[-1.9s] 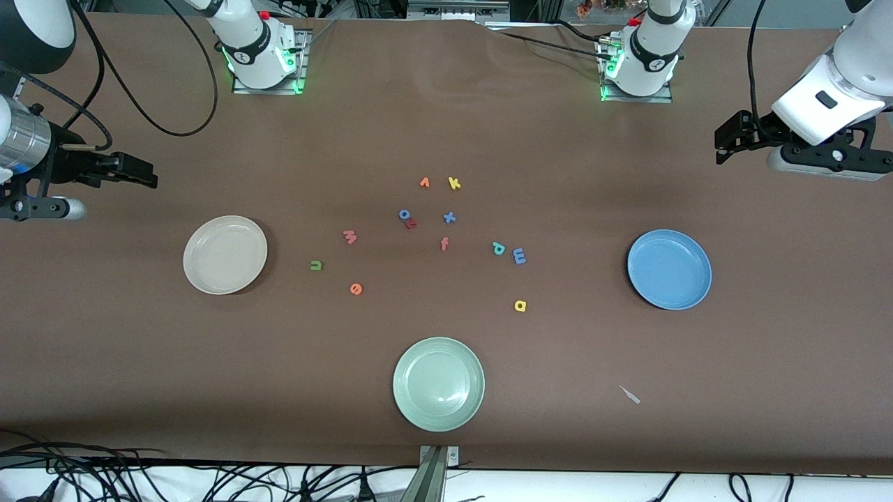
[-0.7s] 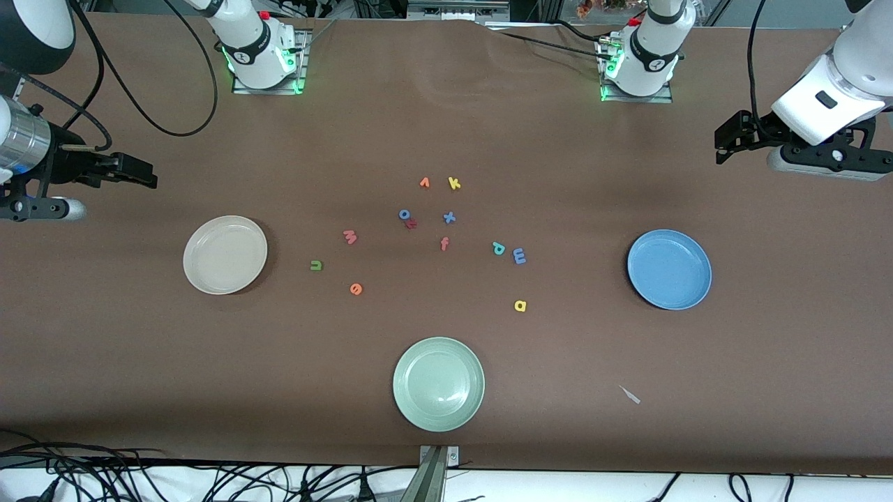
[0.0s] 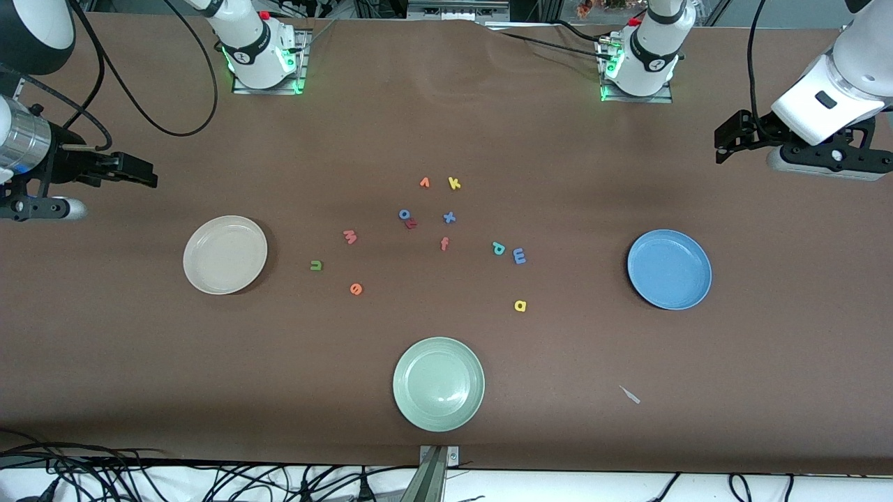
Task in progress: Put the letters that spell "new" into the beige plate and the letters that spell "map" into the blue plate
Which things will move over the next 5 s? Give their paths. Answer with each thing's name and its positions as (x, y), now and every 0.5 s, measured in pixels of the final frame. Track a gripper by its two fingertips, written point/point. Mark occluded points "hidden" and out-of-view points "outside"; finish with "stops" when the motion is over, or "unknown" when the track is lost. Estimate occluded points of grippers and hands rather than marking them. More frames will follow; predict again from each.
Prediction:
robot's left gripper: (719, 158)/(777, 165) (719, 158)/(777, 165) (719, 158)/(777, 165) (719, 158)/(777, 165) (719, 158)/(777, 165) (715, 165)/(772, 172) (673, 174)/(727, 186) (604, 220)/(650, 236) (536, 274)/(575, 287) (503, 298)/(539, 312) (504, 307)/(539, 322)
robot's right gripper: (103, 182)/(153, 182) (103, 182)/(153, 182) (103, 182)/(153, 182) (103, 182)/(153, 182) (103, 183)/(153, 184) (139, 202)/(188, 200) (227, 253)/(271, 248) (266, 270)/(304, 271) (291, 271)/(327, 274) (300, 270)/(333, 275) (305, 267)/(327, 270)

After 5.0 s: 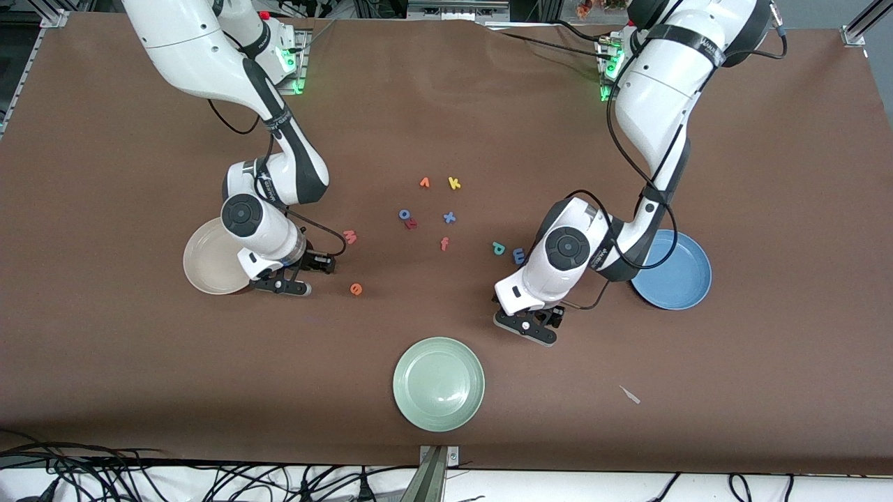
robot's left gripper: (504, 307)/(539, 322) (501, 301)/(535, 313) (505, 299)/(535, 310) (516, 303)/(526, 307) (547, 292)/(559, 295) (604, 271)/(616, 275) (635, 253)/(646, 258) (639, 245)/(661, 255) (590, 245)/(626, 261) (520, 245)/(557, 247) (500, 260)/(535, 254)
robot's right gripper: (304, 267)/(328, 270) (310, 266)/(320, 268) (297, 258)/(307, 260) (254, 257)/(264, 258) (231, 258)/(252, 259) (249, 261)/(285, 265) (293, 266)/(328, 276) (331, 270)/(363, 283) (333, 270)/(363, 283) (339, 279)/(368, 291) (349, 284)/(363, 290)

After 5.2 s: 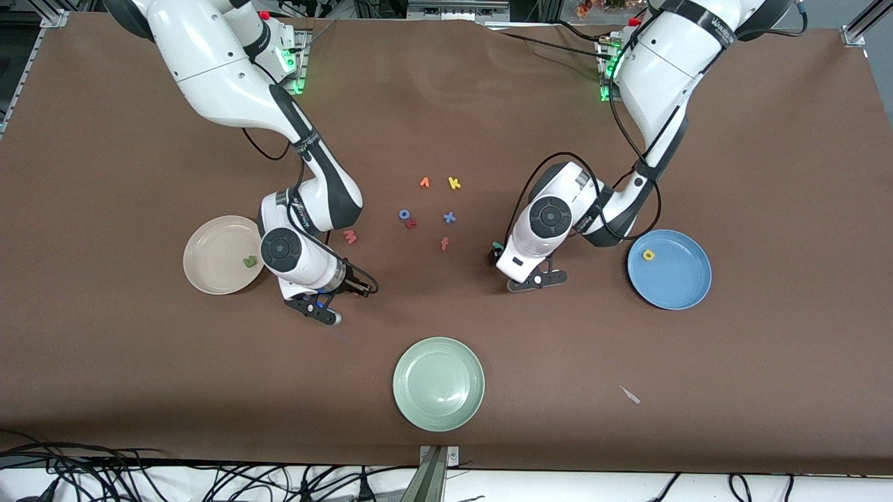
robot's left gripper: (500, 261)/(533, 255) (509, 260)/(523, 257) (526, 262)/(536, 260) (603, 265)/(615, 266) (662, 264)/(673, 266) (659, 258)/(692, 266) (575, 243)/(614, 252) (506, 248)/(543, 243) (486, 248)/(515, 229) (491, 250)/(502, 241) (494, 251)/(503, 244)
robot's right gripper: (352, 285)/(361, 290) (344, 284)/(353, 288) (285, 267)/(296, 269) (237, 242)/(248, 242) (233, 243)/(263, 243) (279, 243)/(316, 238) (312, 244)/(347, 235) (330, 237)/(363, 223) (335, 242)/(362, 230) (345, 242)/(354, 238) (287, 253)/(297, 250)

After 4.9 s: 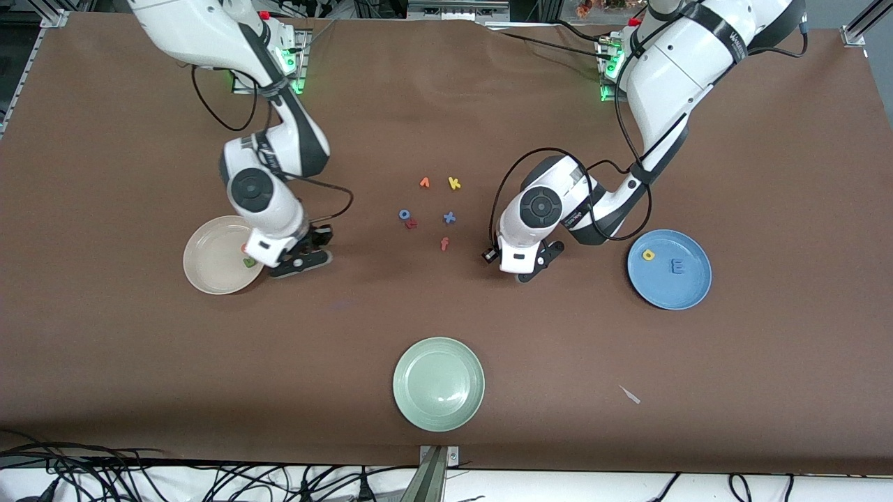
robot's left gripper: (495, 251)/(502, 244) (490, 254)/(506, 240) (492, 251)/(503, 241) (495, 253)/(503, 247) (529, 257)/(538, 251) (608, 266)/(620, 264) (653, 272)/(665, 271) (650, 280)/(677, 279) (633, 279)/(673, 280) (626, 270)/(670, 273) (650, 244)/(700, 250)
robot's right gripper: (306, 252)/(316, 249) (250, 255)/(260, 254) (204, 262)/(226, 259) (223, 249)/(262, 246) (214, 215)/(259, 216) (159, 193)/(209, 195) (103, 171)/(155, 172) (109, 178)/(160, 177) (112, 182)/(164, 181) (105, 188)/(158, 188) (104, 189)/(156, 188)

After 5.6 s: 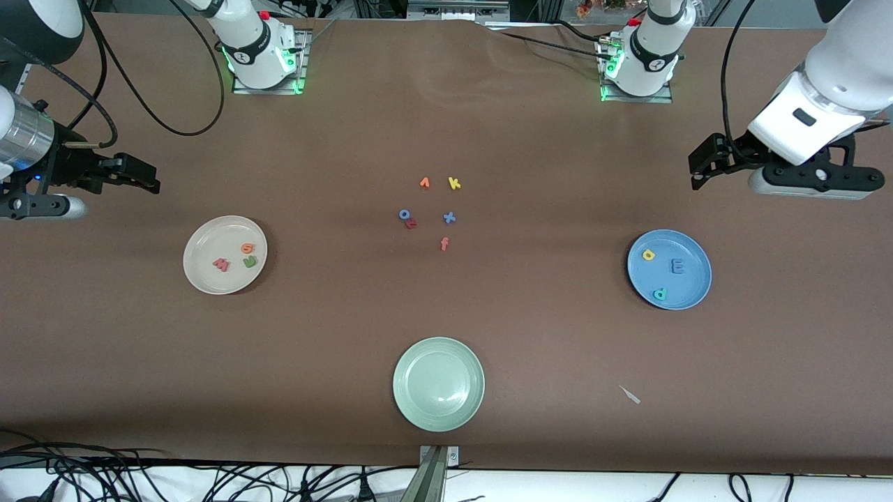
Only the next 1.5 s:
robot's left gripper: (696, 184)/(755, 188) (711, 192)/(768, 194) (715, 189)/(772, 192) unknown

